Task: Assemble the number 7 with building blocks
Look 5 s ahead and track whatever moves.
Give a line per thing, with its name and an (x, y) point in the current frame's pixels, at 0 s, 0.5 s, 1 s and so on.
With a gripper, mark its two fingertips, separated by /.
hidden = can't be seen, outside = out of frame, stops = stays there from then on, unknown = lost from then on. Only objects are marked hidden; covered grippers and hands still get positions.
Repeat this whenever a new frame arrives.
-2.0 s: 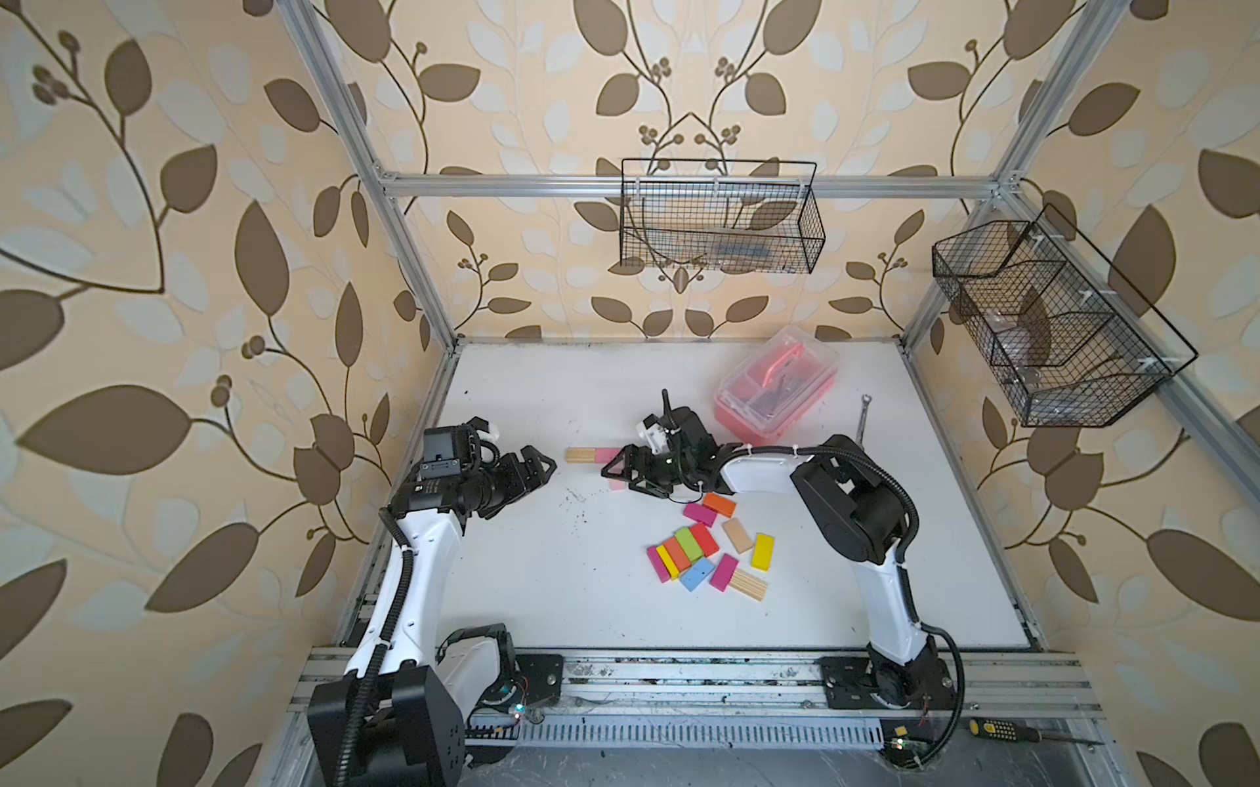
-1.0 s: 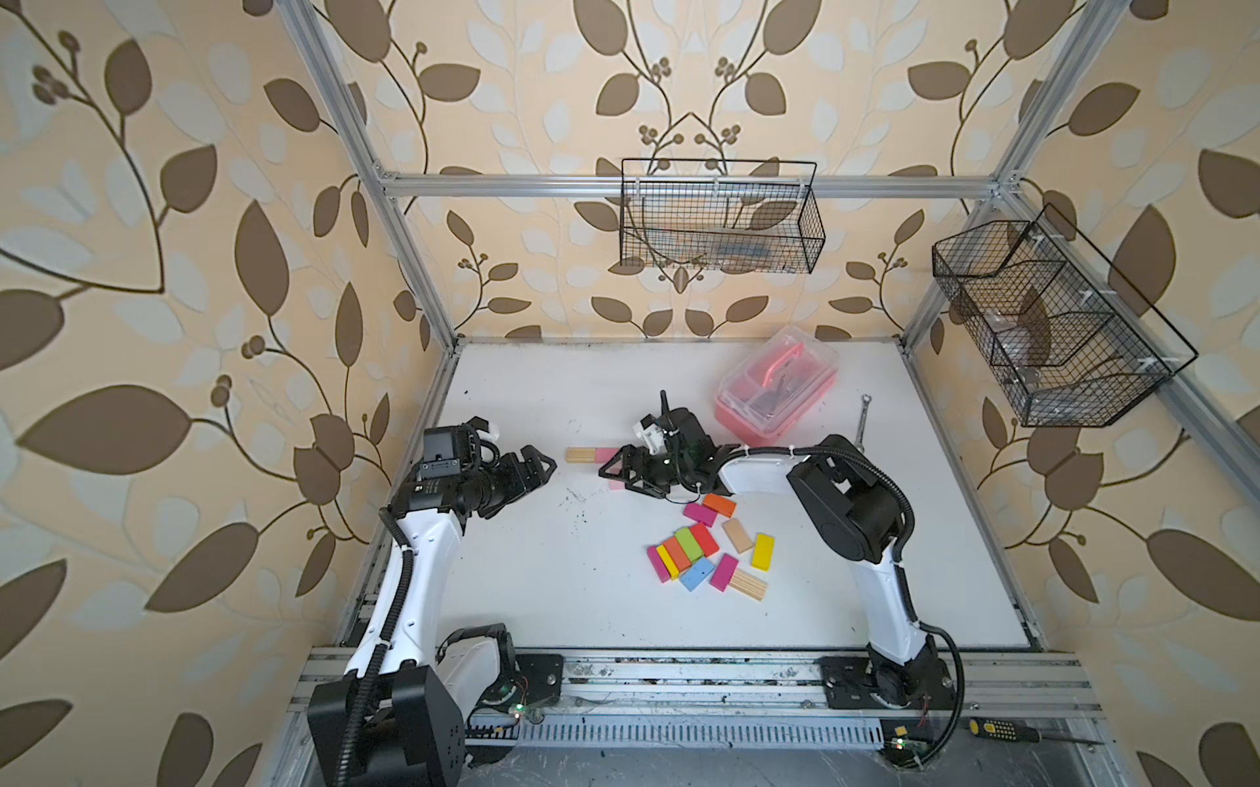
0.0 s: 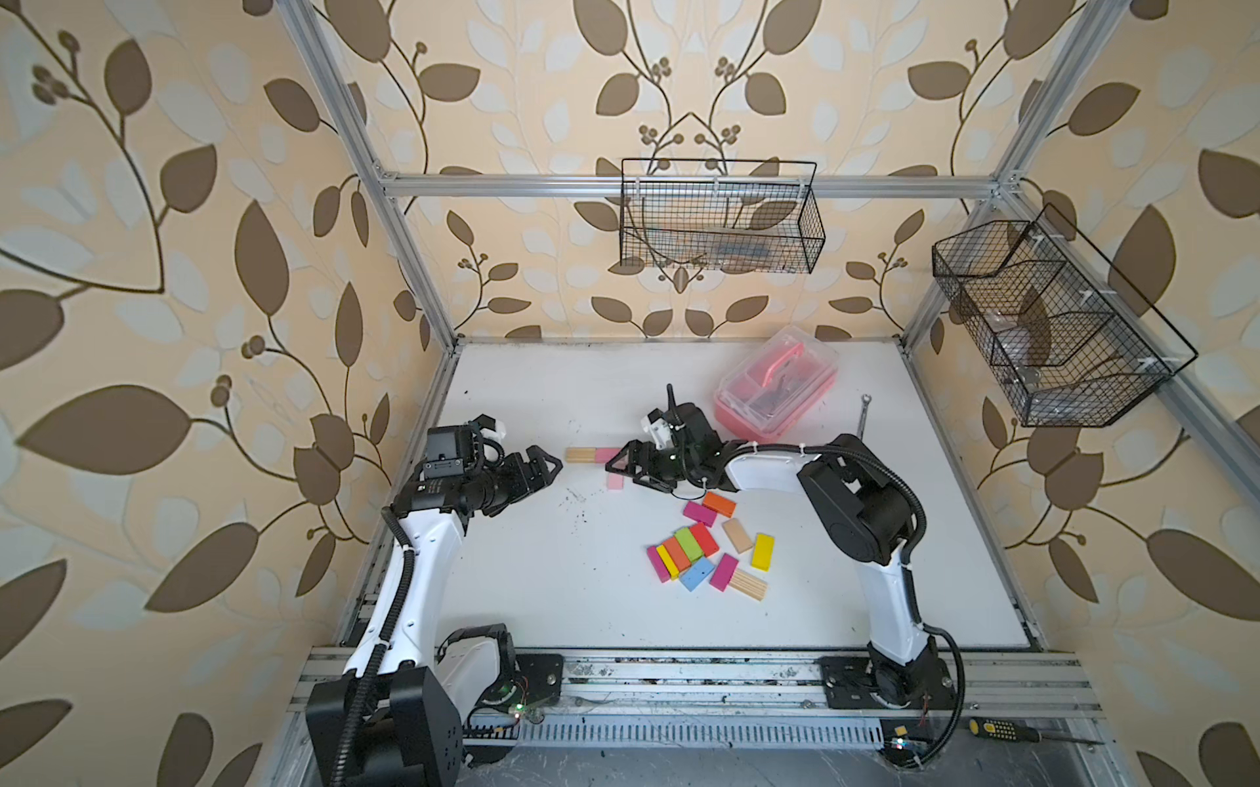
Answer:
magenta block: (658, 563) hidden hidden hidden hidden (632, 555) (612, 551) stops
robot's left gripper: (523, 486)/(560, 465) (567, 498)/(605, 487) (540, 494)/(582, 481) (539, 494)/(582, 482) (538, 494)/(582, 481) (538, 494)/(582, 481) (538, 494)/(582, 481) (540, 497)/(583, 483) (588, 545)/(637, 533) (594, 557)/(635, 545) (603, 562)/(632, 554)
robot's right gripper: (607, 465)/(633, 478) (654, 461)/(688, 458) (635, 569)/(669, 547) (628, 580)/(661, 559) (642, 582)/(670, 566) (639, 569)/(644, 566) (608, 558)/(615, 558) (634, 530)/(656, 531) (710, 465)/(730, 470) (723, 481)/(742, 486) (725, 488)/(744, 493)

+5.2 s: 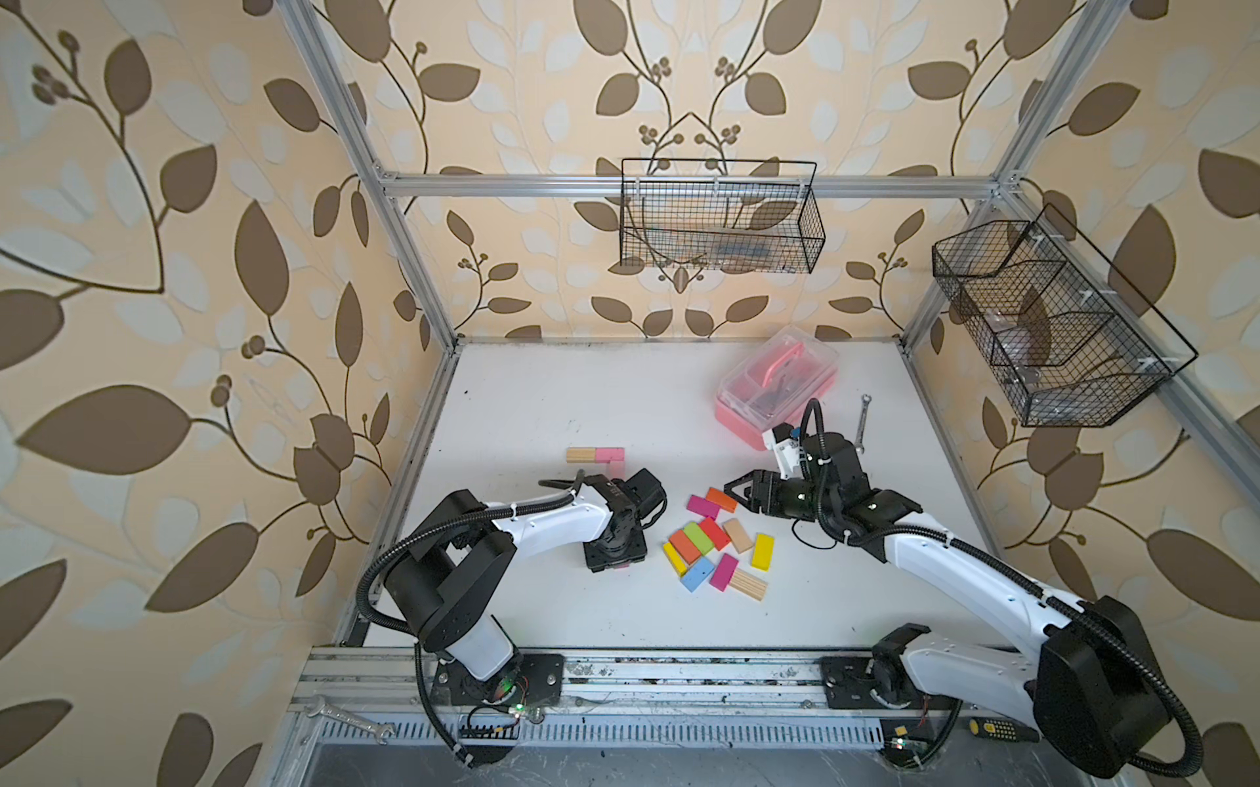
magenta block: (618, 551) (618, 551) (622, 549) (623, 549) (627, 549) (620, 539) (609, 513) (612, 507) stops
robot's left gripper: (605, 562)/(631, 556) (611, 557)/(629, 555) (605, 534)/(621, 533) (606, 541)/(637, 540) (617, 557)/(638, 556) (613, 540)/(628, 540) (603, 521)/(617, 520) (606, 513)/(620, 513) stops

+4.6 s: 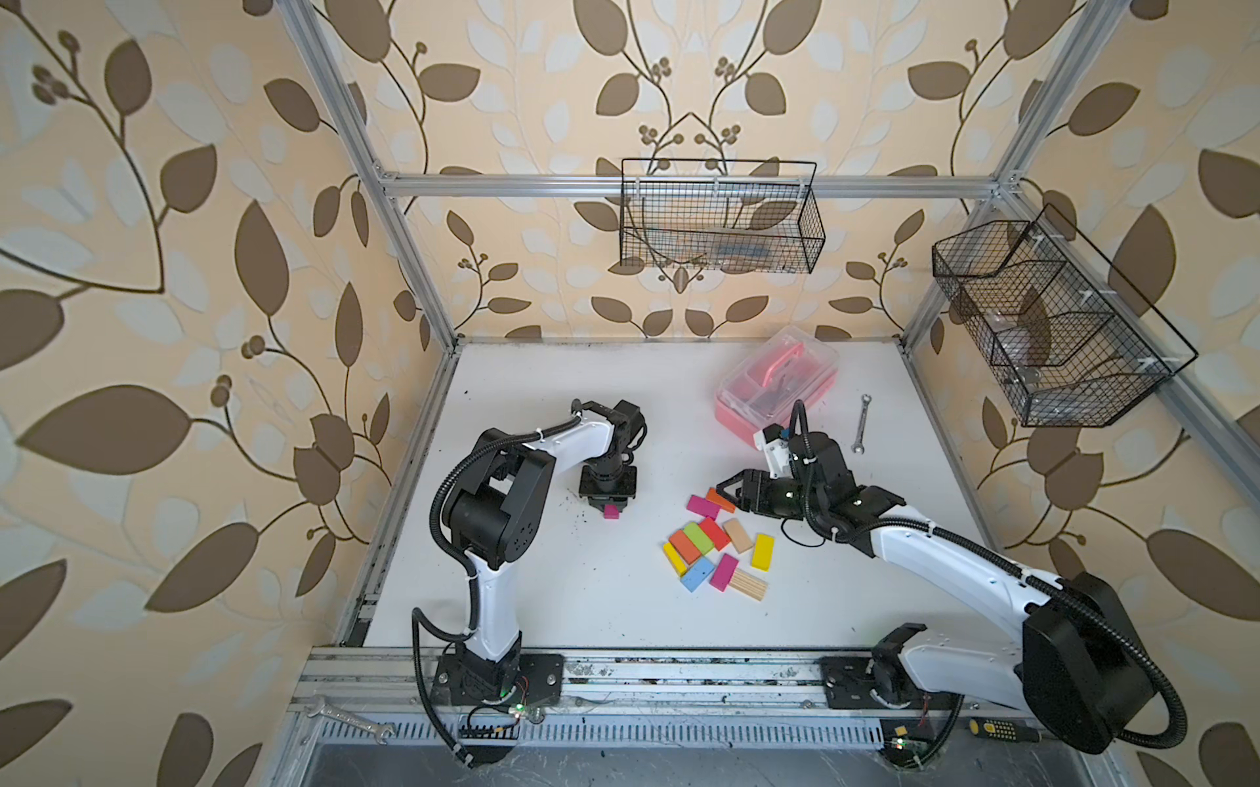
yellow block: (673, 559) (673, 559) (673, 559) (673, 559) (673, 559) (671, 562) (661, 576) (661, 576) hidden hidden (629, 559)
robot's left gripper: (606, 509)/(620, 509) (604, 509)/(623, 510) (593, 509)/(639, 510) (587, 483)/(634, 471) (552, 507)/(591, 478) (550, 512)/(591, 486) (548, 518)/(589, 492) (552, 528)/(593, 502) (553, 529)/(594, 503) (553, 528)/(594, 502) (542, 519)/(585, 495)
robot's right gripper: (717, 489)/(736, 494) (716, 489)/(735, 494) (713, 492)/(732, 497) (705, 491)/(725, 494) (660, 532)/(683, 528) (651, 556)/(676, 548) (606, 571)/(631, 560) (652, 563)/(675, 550) (647, 584)/(668, 565) (652, 580)/(663, 571) (615, 552)/(627, 551)

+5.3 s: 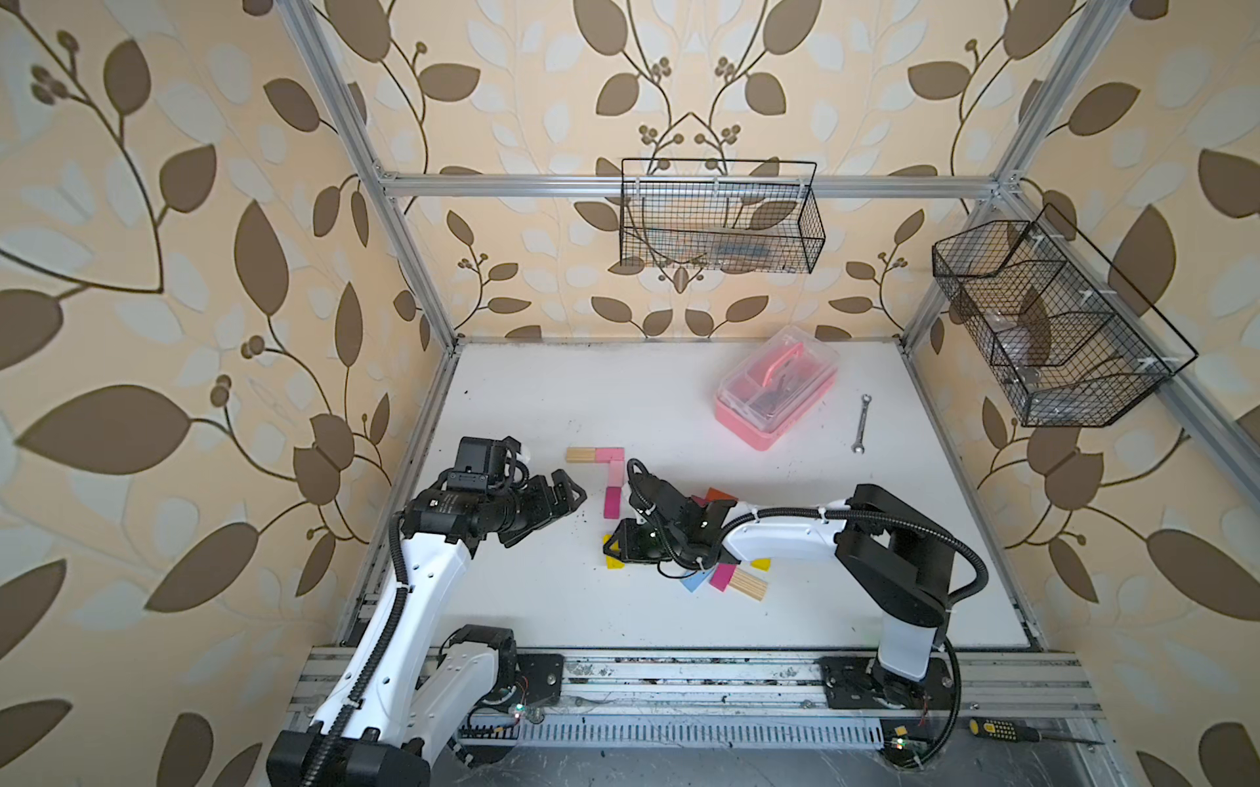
robot's left gripper: (541, 520)/(584, 496) (542, 521)/(585, 497) (542, 522)/(585, 497) (559, 531)/(604, 512) (575, 564)/(626, 555) (578, 569)/(627, 556) (586, 573)/(628, 563) (598, 558)/(630, 551) (609, 551)/(628, 548) (608, 548)/(623, 547) (600, 548)/(615, 548)
robot's right gripper: (606, 548)/(617, 549) (613, 538)/(624, 541) (605, 535)/(625, 540) (638, 500)/(657, 505) (736, 468)/(757, 464) (752, 491)/(774, 474) stops

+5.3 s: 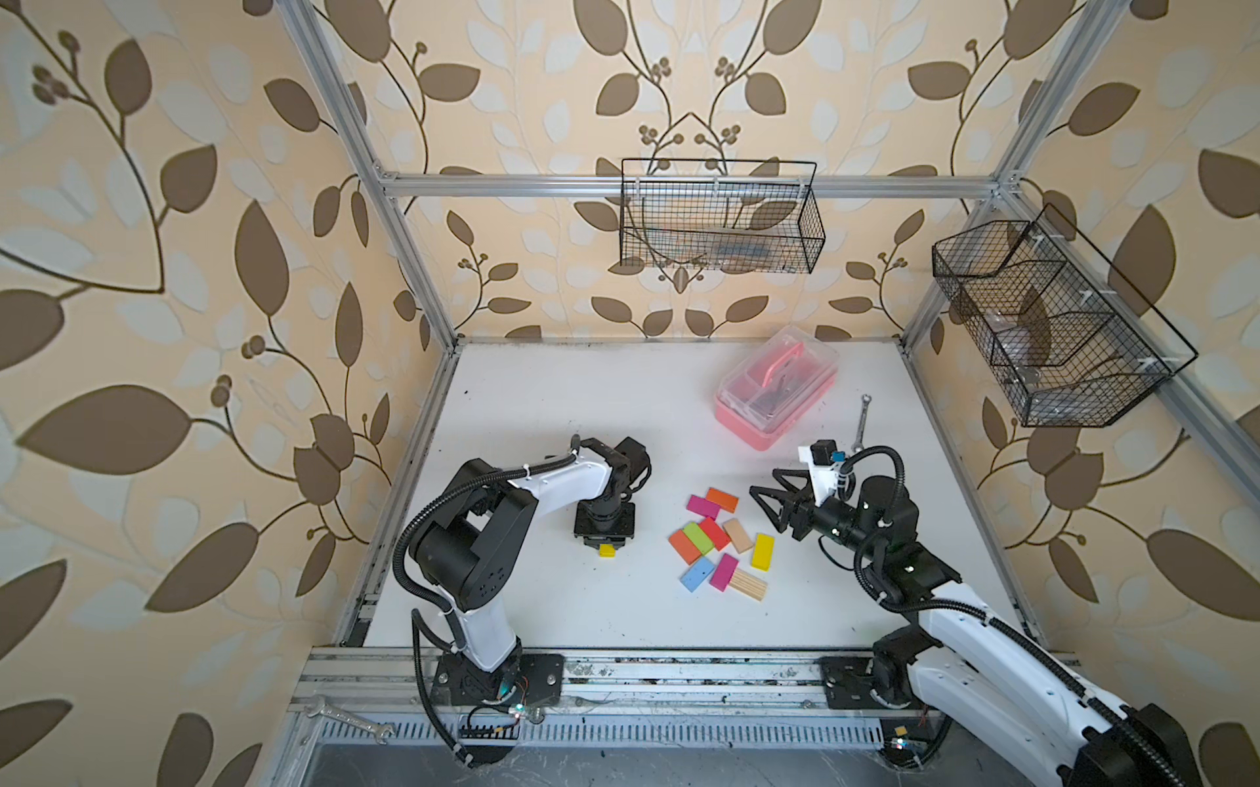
robot's left gripper: (600, 546)/(615, 547) (601, 545)/(615, 546) (602, 542)/(617, 542) (604, 538)/(618, 538) (599, 537)/(623, 538) (601, 507)/(629, 503) (595, 503)/(612, 495) (598, 501)/(617, 494) stops
robot's right gripper: (751, 490)/(772, 474) (751, 490)/(772, 474) (751, 490)/(772, 474) (751, 490)/(772, 474) (751, 490)/(772, 474) (739, 477)/(760, 468) (652, 505)/(676, 500) (654, 502)/(677, 501) (664, 502)/(686, 502) stops

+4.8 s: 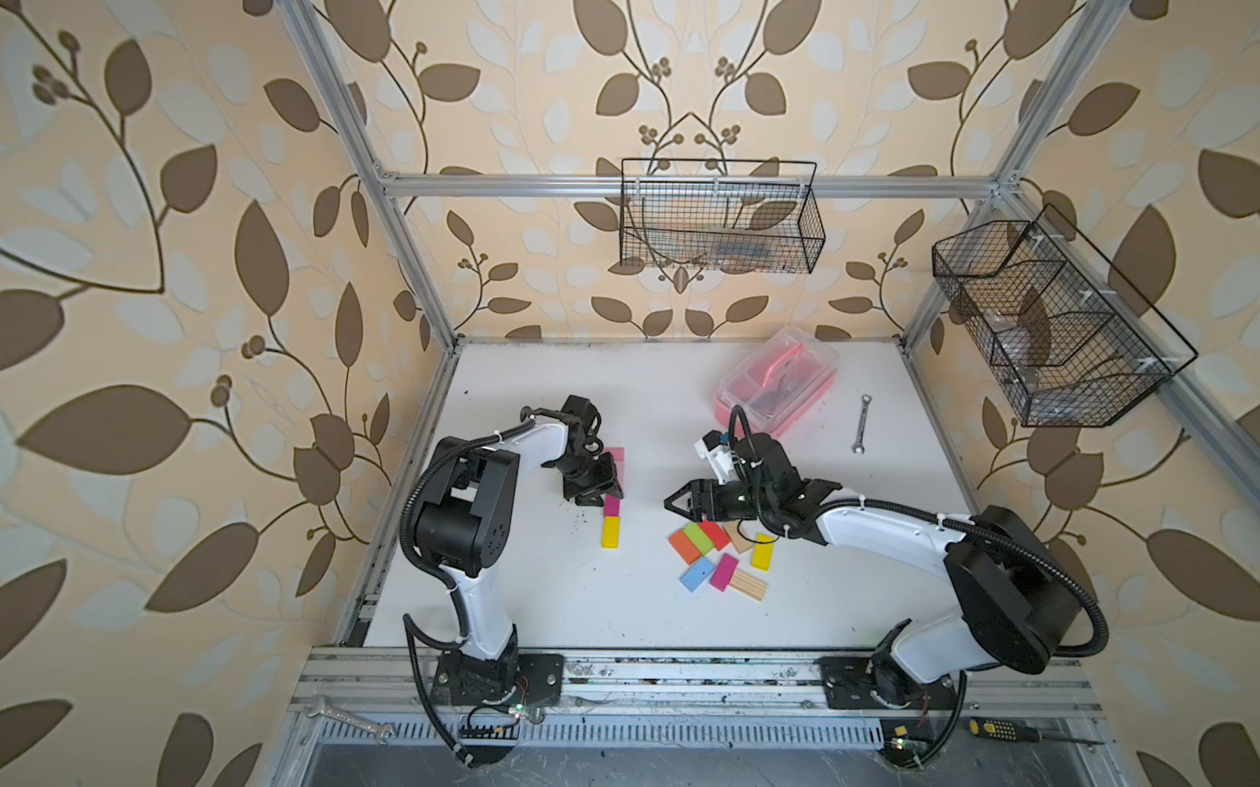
orange block: hidden hidden hidden hidden (721, 500) (721, 500) (721, 500) (721, 494) (719, 479) (680, 455) (665, 460)
robot's left gripper: (605, 503)/(623, 496) (606, 504)/(625, 497) (591, 482)/(613, 477) (545, 480)/(596, 479) (543, 492)/(594, 492) stops
robot's right gripper: (666, 504)/(688, 504) (667, 505)/(689, 505) (680, 492)/(703, 490) (739, 442)/(764, 443) (701, 487)/(732, 469) (725, 500)/(750, 479) (725, 512)/(746, 494) (720, 504)/(736, 490) (722, 492)/(730, 484) (681, 454)/(685, 442) (673, 468)/(673, 456)

